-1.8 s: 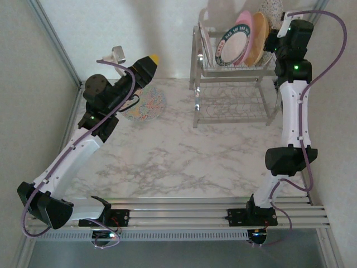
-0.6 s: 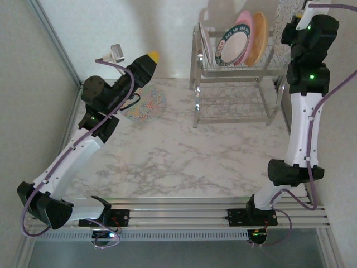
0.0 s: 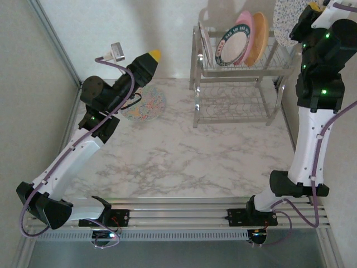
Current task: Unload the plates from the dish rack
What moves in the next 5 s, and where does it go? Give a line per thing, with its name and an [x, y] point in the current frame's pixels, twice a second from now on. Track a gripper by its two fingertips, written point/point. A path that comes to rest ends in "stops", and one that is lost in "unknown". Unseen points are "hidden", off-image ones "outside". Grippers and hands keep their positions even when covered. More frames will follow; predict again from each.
blue speckled white plate: [297, 9] [274, 8] [229, 19] [191, 27] [185, 31] [180, 32] [157, 33] [136, 91] [137, 103] [138, 106] [141, 105]
robot's left gripper: [155, 56]/[159, 52] [155, 54]/[158, 49] [166, 58]/[169, 49] [170, 59]/[171, 52] [172, 57]/[172, 55] [168, 53]/[168, 53] [149, 54]/[148, 53] [132, 102]/[132, 101] [132, 115]/[132, 114] [135, 119]/[135, 118] [135, 118]/[135, 118]
robot's right gripper: [313, 5]/[315, 6] [292, 6]/[294, 7] [235, 16]/[236, 16] [212, 26]/[212, 27] [205, 32]/[205, 33] [202, 32]/[207, 36] [208, 40]/[218, 41] [186, 88]/[201, 77] [185, 97]/[200, 83] stops

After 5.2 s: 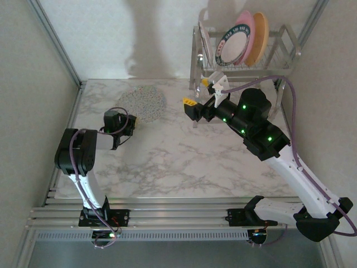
robot's left gripper: [136, 119]/[136, 118] [137, 116]/[137, 115] [137, 116]/[138, 111] [136, 118]/[138, 111] [134, 119]/[136, 112] [131, 121]/[134, 114] [129, 120]/[132, 110] [132, 97]/[136, 85] [149, 75]/[155, 65] [142, 64]/[148, 56] [143, 63]/[149, 56]
robot's right gripper: [184, 99]/[202, 82] [183, 99]/[201, 82] [183, 99]/[201, 82] [183, 97]/[202, 81] [183, 97]/[202, 81] [184, 96]/[204, 81] [195, 84]/[218, 72] [263, 38]/[293, 41] [270, 34]/[293, 40] [263, 40]/[283, 44] [262, 41]/[277, 43]

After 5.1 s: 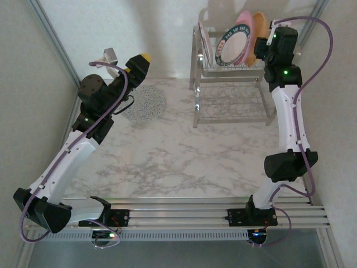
orange plate: [256, 39] [256, 39] [256, 39] [255, 38] [259, 31] [264, 24] [280, 14] [290, 6] [238, 14] [197, 32] [190, 40]
robot's left gripper: [143, 63]/[149, 56] [143, 63]/[149, 56] [143, 63]/[149, 55] [143, 62]/[149, 55] [143, 62]/[149, 55] [143, 62]/[149, 55] [149, 58]/[154, 52] [162, 52]/[168, 47] [173, 50]/[180, 46] [174, 55]/[181, 51] [176, 56]/[177, 55]
robot's right gripper: [262, 41]/[276, 42] [261, 42]/[272, 43] [260, 43]/[268, 44] [263, 41]/[267, 42] [266, 34]/[269, 34] [276, 29]/[279, 29] [299, 14]/[303, 15] [312, 9]/[317, 10] [251, 23]/[253, 24] [216, 40]/[217, 41] [206, 49]/[208, 50]

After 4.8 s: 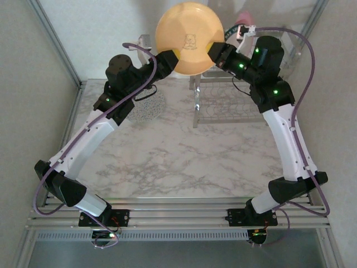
orange plate: [190, 39] [190, 43] [179, 58] [174, 88] [170, 118] [165, 146] stops
robot's left gripper: [175, 55]/[180, 53] [176, 57]/[177, 56] [165, 71]/[166, 70] [152, 127]/[154, 126] [153, 153]/[154, 151] [153, 155]/[155, 153] [153, 156]/[155, 155] [155, 154]/[157, 152] [150, 157]/[156, 153] [142, 158]/[152, 151] [138, 139]/[149, 130]
robot's right gripper: [208, 47]/[209, 49] [204, 51]/[211, 55] [215, 56]/[228, 57] [218, 75]/[236, 68] [218, 76]/[235, 68] [210, 91]/[225, 85] [216, 108]/[232, 105] [218, 109]/[235, 108] [219, 108]/[238, 106] [244, 78]/[268, 80] [242, 34]/[266, 34]

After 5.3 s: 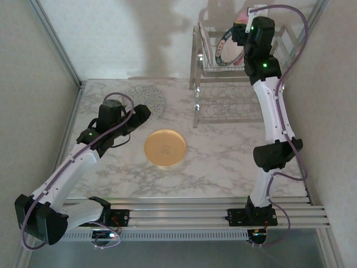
pink plate: [242, 38] [242, 38] [242, 38] [242, 38] [242, 37] [242, 36] [244, 31] [252, 23] [265, 21] [278, 19] [292, 19]
robot's left gripper: [137, 120]/[148, 111] [138, 110]/[148, 100] [138, 109]/[149, 99] [138, 108]/[148, 99] [138, 108]/[147, 98] [138, 108]/[148, 98] [139, 106]/[148, 97] [139, 104]/[148, 95] [140, 103]/[149, 93] [148, 86]/[155, 78] [149, 66]/[151, 60]
robot's right gripper: [241, 24]/[262, 24] [245, 21]/[261, 21] [248, 20]/[260, 20] [251, 20]/[256, 20] [251, 20]/[254, 19] [252, 15]/[254, 15] [254, 12]/[256, 11] [263, 7]/[265, 6] [273, 8]/[275, 7] [297, 0]/outside [310, 3]/[313, 2]

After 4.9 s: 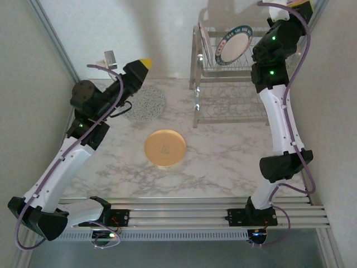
pink plate: [289, 17] [304, 27] [288, 44] [245, 62] [225, 74] [212, 82] [196, 91] [178, 115] [164, 144] stops
robot's left gripper: [148, 68]/[151, 61] [166, 67]/[170, 62] [186, 74]/[195, 71] [191, 75]/[201, 73] [194, 78]/[201, 76] [196, 79]/[197, 79] [185, 83]/[186, 82] [151, 119]/[152, 119] [145, 149]/[146, 149] [147, 150]/[147, 149] [147, 151]/[148, 150]
robot's right gripper: [307, 2]/[309, 2] [335, 9]/[339, 9] [326, 36]/[329, 37] [271, 54]/[273, 55] [250, 64]/[252, 64] [243, 65]/[245, 65] [236, 62]/[249, 65] [230, 72]/[243, 76] [222, 89]/[233, 94] [218, 93]/[229, 98] [217, 95]/[228, 100]

